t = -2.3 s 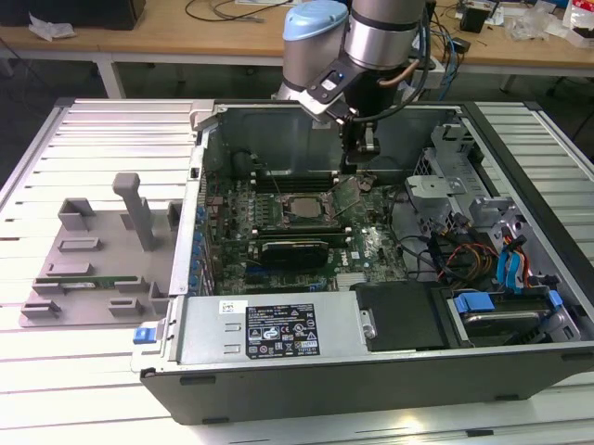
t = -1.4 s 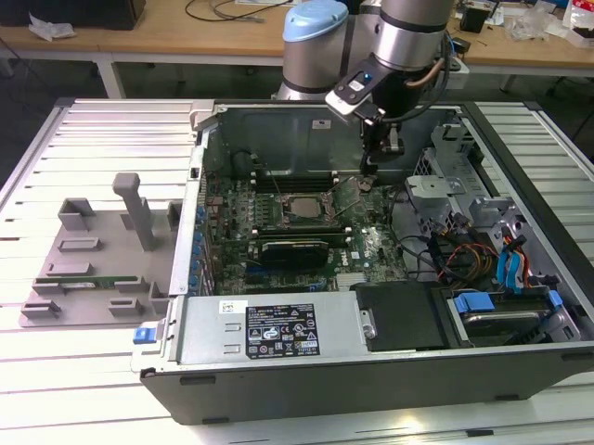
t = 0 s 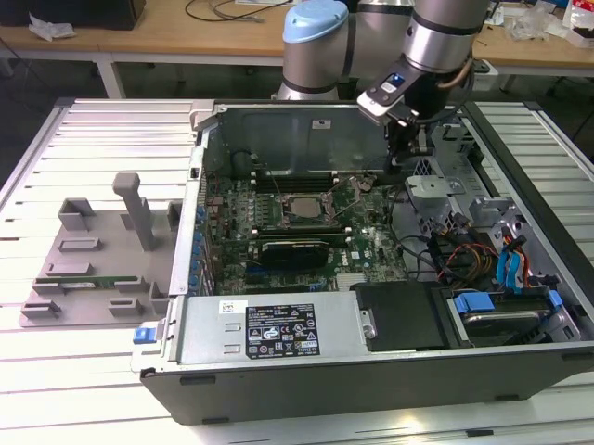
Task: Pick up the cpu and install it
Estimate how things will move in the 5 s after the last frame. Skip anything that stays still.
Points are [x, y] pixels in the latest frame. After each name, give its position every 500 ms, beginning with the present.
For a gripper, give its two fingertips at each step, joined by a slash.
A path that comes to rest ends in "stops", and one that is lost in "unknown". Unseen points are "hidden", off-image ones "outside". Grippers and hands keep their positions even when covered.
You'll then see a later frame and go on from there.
metal CPU socket retention frame: [344, 197] [344, 197] [344, 197] [344, 197] [344, 197] [344, 197] [344, 197] [337, 195] [331, 194] [327, 193] [321, 196]
gripper: [391, 172]/[391, 172] [393, 176]/[393, 176] [385, 180]/[385, 179] [383, 185]/[383, 185] [380, 191]/[380, 190] [371, 192]/[371, 191] [363, 192]/[363, 192] [358, 192]/[358, 192] [351, 192]/[351, 192] [343, 192]/[343, 192] [337, 192]/[337, 192]

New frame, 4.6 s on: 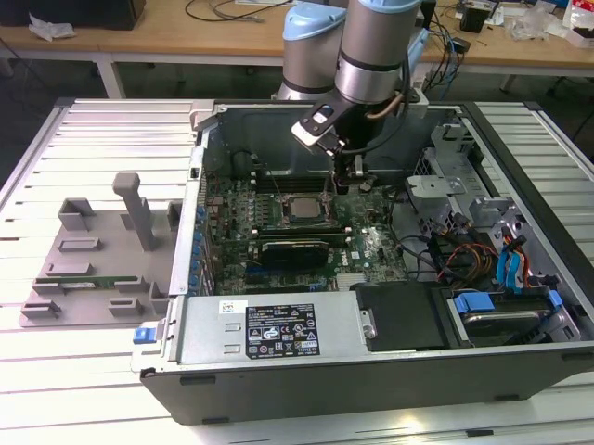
metal CPU socket retention frame: [326, 193] [320, 197] [314, 201] [308, 205] stops
gripper: [339, 192]/[339, 192] [337, 192]/[337, 192] [334, 192]/[334, 192] [330, 193]/[330, 193] [327, 194]/[327, 193] [325, 195]/[325, 194] [322, 195]/[322, 195] [320, 196]/[320, 196] [319, 197]/[319, 197] [316, 200]/[316, 200] [305, 203]/[305, 203]

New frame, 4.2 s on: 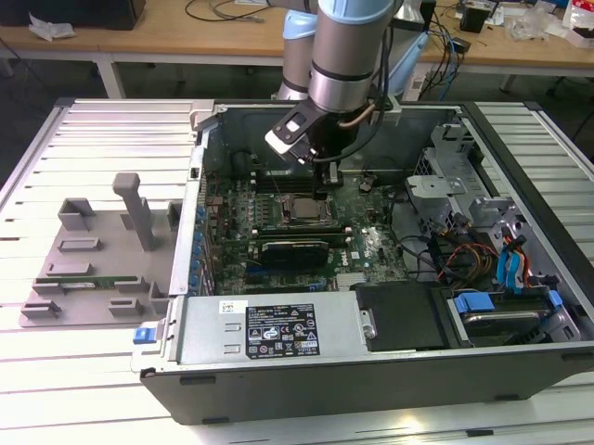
gripper: [318, 198]/[318, 198] [310, 201]/[310, 201] [300, 205]/[300, 204] [294, 206]/[294, 206] [293, 207]/[293, 206] [293, 208]/[293, 207] [300, 208]/[300, 207] [301, 206]/[301, 206] [302, 205]/[302, 205] [302, 203]/[302, 203] [302, 197]/[302, 197]

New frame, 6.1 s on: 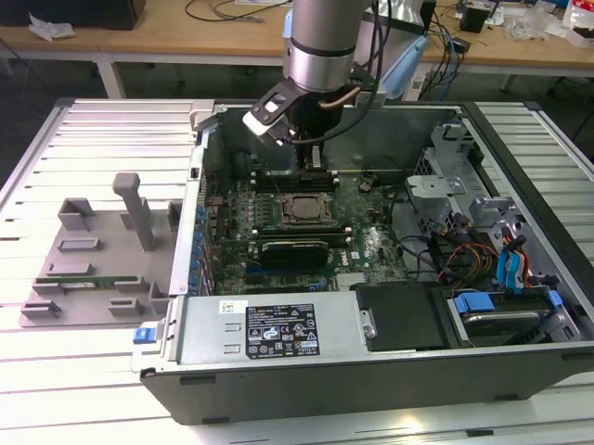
gripper: [304, 185]/[304, 185] [304, 180]/[304, 179] [305, 174]/[305, 173] [305, 168]/[305, 168] [306, 163]/[306, 163] [307, 157]/[307, 157] stops

